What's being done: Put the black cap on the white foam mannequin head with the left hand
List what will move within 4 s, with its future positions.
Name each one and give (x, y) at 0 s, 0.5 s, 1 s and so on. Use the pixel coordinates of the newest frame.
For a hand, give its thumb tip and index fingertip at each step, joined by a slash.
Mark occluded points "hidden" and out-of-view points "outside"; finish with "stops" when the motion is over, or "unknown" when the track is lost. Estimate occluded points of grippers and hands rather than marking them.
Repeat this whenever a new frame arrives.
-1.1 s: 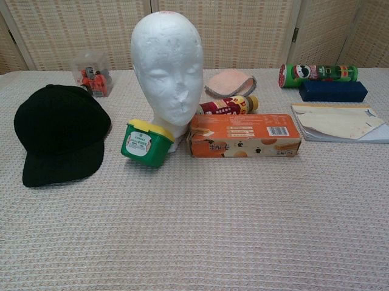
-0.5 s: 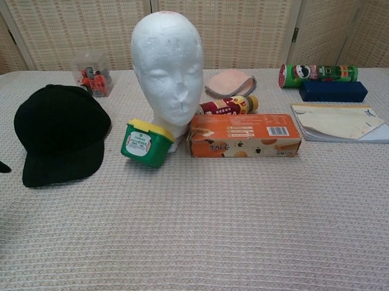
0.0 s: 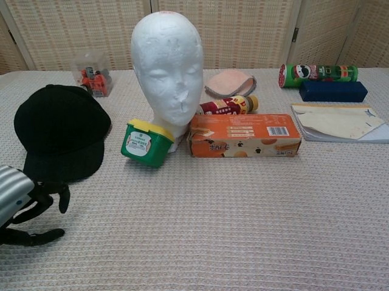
black baseball cap: (61, 133) (61, 133) (61, 133) (60, 126) (53, 83) (70, 31) (135, 0) (180, 25) (174, 44)
left robot hand: (63, 232)/(63, 212) (79, 195)/(83, 169) (60, 184)/(66, 165) (49, 168)/(55, 159) (23, 108)/(26, 96) (22, 35)/(22, 24) (76, 0)/(76, 0) (126, 2)/(119, 0) (107, 41)/(83, 12)

